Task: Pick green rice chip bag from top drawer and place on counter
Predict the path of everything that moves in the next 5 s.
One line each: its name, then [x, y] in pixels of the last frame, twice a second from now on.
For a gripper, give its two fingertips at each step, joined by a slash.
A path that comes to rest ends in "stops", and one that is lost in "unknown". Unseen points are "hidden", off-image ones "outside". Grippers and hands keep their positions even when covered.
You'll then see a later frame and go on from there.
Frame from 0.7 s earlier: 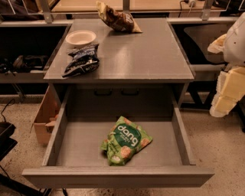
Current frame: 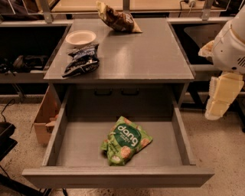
green rice chip bag: [126, 141] [126, 141] [126, 141] [126, 141] [126, 141] [126, 141] [125, 142] [120, 142] [125, 132] [138, 113] [159, 87]
robot gripper: [199, 54]/[211, 118] [178, 77]/[198, 131] [167, 89]/[191, 137] [161, 94]/[188, 139] [144, 104]/[172, 149] [122, 114]/[151, 155] [107, 126]/[131, 157] [104, 131]/[123, 154] [112, 124]/[126, 141] [127, 107]/[139, 122] [147, 80]/[158, 95]

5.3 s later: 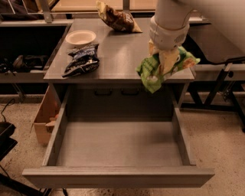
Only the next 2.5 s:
green rice chip bag: [166, 66] [161, 44] [152, 38] [146, 55] stops
robot gripper: [152, 59]/[163, 75] [149, 36]/[159, 51] [143, 31]/[149, 44] [139, 46]/[143, 59] [139, 45]/[143, 59] [135, 34]/[147, 67]

